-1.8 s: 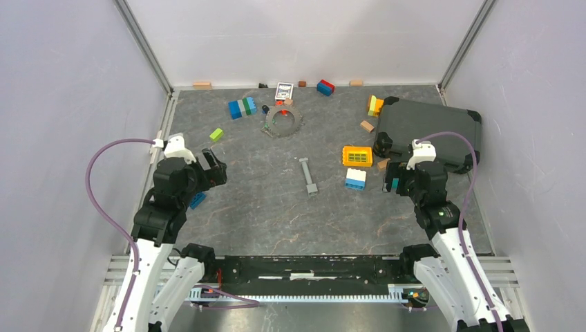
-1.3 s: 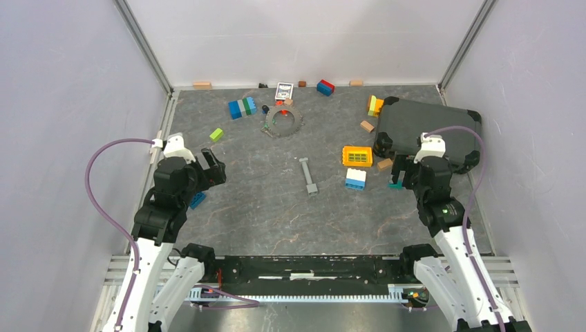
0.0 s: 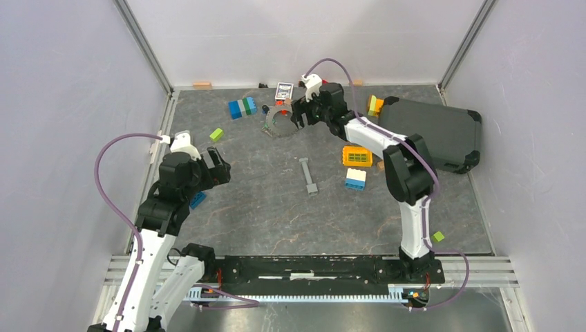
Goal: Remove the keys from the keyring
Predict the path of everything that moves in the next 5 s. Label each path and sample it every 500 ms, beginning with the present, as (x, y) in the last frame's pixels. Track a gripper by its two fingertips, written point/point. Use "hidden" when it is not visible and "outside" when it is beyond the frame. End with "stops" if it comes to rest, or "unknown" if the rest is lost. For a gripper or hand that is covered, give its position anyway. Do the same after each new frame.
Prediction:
large metal keyring disc with keys: (283, 121) (283, 121) (283, 121) (283, 121) (282, 121) (281, 122) (285, 125) (290, 129) (296, 140) (297, 143) (300, 160)
robot's left gripper: (203, 172)/(228, 166) (204, 172)/(229, 166) (205, 173)/(230, 166) (206, 173)/(230, 166) (206, 173)/(231, 166) (206, 173)/(231, 166) (206, 173)/(231, 167) (206, 173)/(231, 167) (206, 173)/(231, 166) (215, 167)/(238, 165) (233, 164)/(250, 167)
robot's right gripper: (294, 117)/(311, 107) (292, 119)/(307, 110) (290, 118)/(304, 110) (290, 114)/(303, 108) (288, 115)/(297, 111) (291, 114)/(293, 114) (293, 115)/(295, 115) (293, 115)/(293, 115) (298, 130)/(298, 130) (301, 128)/(301, 128) (310, 151)/(310, 151)

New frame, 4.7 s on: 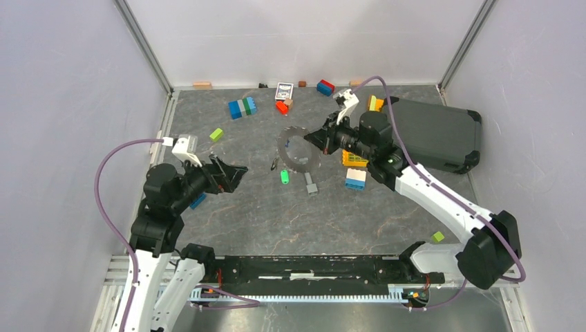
large metal keyring disc with keys: (299, 149) (302, 170) (313, 151) (313, 150) (311, 158) (309, 165) (308, 169) (307, 172) (307, 173) (304, 175) (297, 176)
robot's left gripper: (225, 166)/(246, 167) (241, 169)/(254, 171) (251, 171)/(257, 170) (282, 179)/(290, 179) (281, 165)/(290, 165) (278, 167)/(288, 167) (281, 169)/(289, 170) (287, 171)/(292, 171) (289, 170)/(291, 170) (288, 171)/(289, 171) (280, 167)/(280, 167)
robot's right gripper: (306, 135)/(306, 135) (318, 157)/(318, 157) (333, 144)/(333, 144) (333, 144)/(333, 144) (331, 151)/(331, 151) (325, 160)/(325, 160) (324, 162)/(324, 162) (323, 163)/(323, 163) (323, 164)/(323, 164) (324, 161)/(324, 164) (337, 157)/(340, 159)

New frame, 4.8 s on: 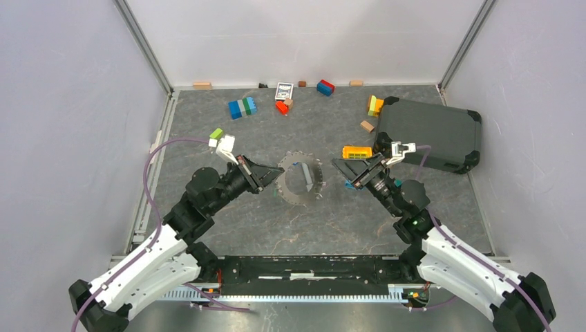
large metal keyring disc with keys: (299, 178) (292, 171) (285, 165) (278, 158) (276, 159) (278, 165) (282, 177) (287, 188) (290, 196) (290, 199) (291, 201)
robot's left gripper: (283, 168)/(283, 168) (273, 161)/(273, 161) (259, 158)/(259, 158) (255, 156)/(255, 156) (253, 158)/(253, 158) (251, 160)/(251, 160) (244, 173)/(244, 165) (251, 172)/(259, 169) (260, 182)/(267, 182) (263, 187)/(269, 188) (270, 190)/(273, 190)
robot's right gripper: (333, 158)/(335, 161) (334, 162)/(335, 165) (314, 173)/(314, 175) (294, 177)/(294, 180) (286, 166)/(286, 168) (286, 167)/(286, 167) (303, 162)/(303, 162) (304, 191)/(304, 191) (305, 197)/(305, 197) (306, 200)/(306, 200) (306, 202)/(306, 202)

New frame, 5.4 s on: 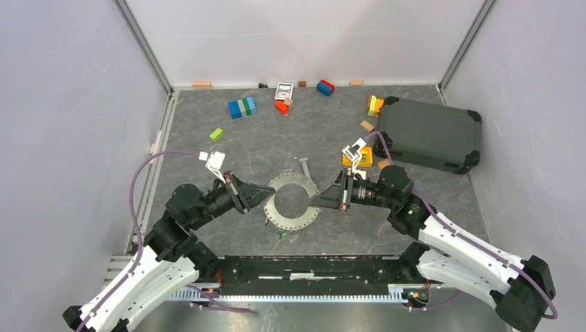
large metal keyring disc with keys: (292, 200) (294, 197) (294, 198) (289, 202) (287, 196) (290, 187) (290, 183) (291, 183) (298, 180) (316, 171) (327, 164)
robot's left gripper: (275, 190)/(275, 190) (277, 189)/(277, 189) (276, 188)/(276, 188) (272, 184)/(272, 184) (271, 178)/(271, 178) (270, 170)/(270, 170) (269, 168)/(269, 168) (267, 170)/(267, 170) (263, 177)/(263, 172) (255, 177)/(262, 176) (260, 178)/(272, 184)
robot's right gripper: (308, 202)/(308, 202) (309, 196)/(311, 195) (315, 194)/(318, 192) (324, 189)/(329, 188) (321, 207)/(323, 208) (311, 207)/(310, 208) (303, 196)/(301, 197) (300, 192)/(300, 192) (309, 187)/(309, 187) (326, 179)/(326, 179) (336, 174)/(336, 174)

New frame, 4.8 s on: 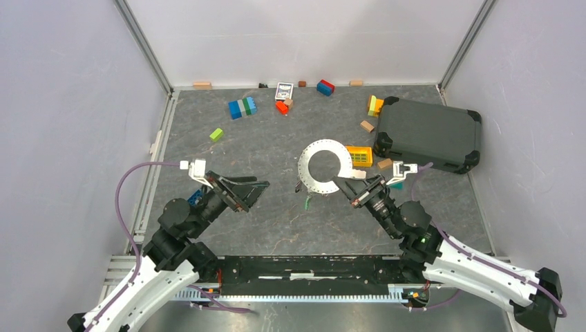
large metal keyring disc with keys: (325, 166) (332, 159) (335, 156) (332, 157) (329, 159) (325, 163) (327, 163) (326, 166) (327, 171) (315, 193) (288, 223)
robot's left gripper: (257, 177)/(268, 181) (278, 187)/(289, 196) (304, 209)/(317, 228) (302, 194)/(319, 213) (302, 189)/(319, 207) (308, 186)/(321, 201) (313, 191)/(316, 194) (314, 191)/(314, 191) (312, 196)/(312, 196) (307, 201)/(307, 201) (298, 200)/(298, 200)
robot's right gripper: (333, 176)/(333, 176) (341, 170)/(341, 170) (344, 165)/(344, 165) (341, 168)/(341, 168) (338, 170)/(338, 170) (335, 174)/(335, 174) (336, 174)/(336, 174) (336, 176)/(336, 176) (339, 179)/(339, 179) (339, 187)/(341, 188) (349, 193)/(354, 189)

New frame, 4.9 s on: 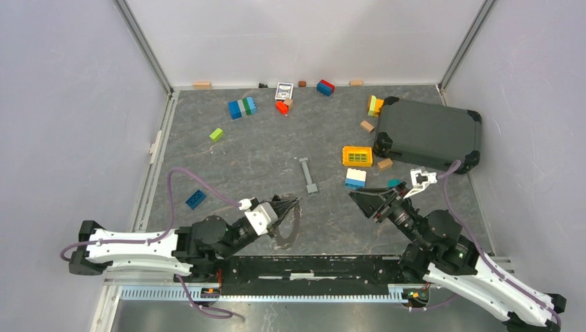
large metal keyring disc with keys: (287, 223) (297, 222) (304, 231) (309, 233) (304, 243) (300, 246) (299, 242) (296, 246) (286, 246) (295, 245) (302, 242)
robot's left gripper: (299, 200)/(299, 200) (299, 214)/(299, 214) (303, 222)/(303, 222) (304, 223)/(304, 223) (298, 227)/(298, 227) (292, 223)/(292, 223) (293, 223)/(293, 223) (295, 226)/(295, 226) (294, 226)/(294, 226) (291, 223)/(292, 229) (282, 213)/(283, 235)
robot's right gripper: (349, 192)/(355, 189) (320, 213)/(322, 205) (311, 223)/(311, 219) (306, 228)/(306, 223) (308, 226)/(308, 220) (307, 228)/(306, 221) (302, 226)/(301, 219) (297, 227)/(296, 220) (295, 224)/(295, 224) (295, 223)/(295, 223) (302, 221)/(302, 221)

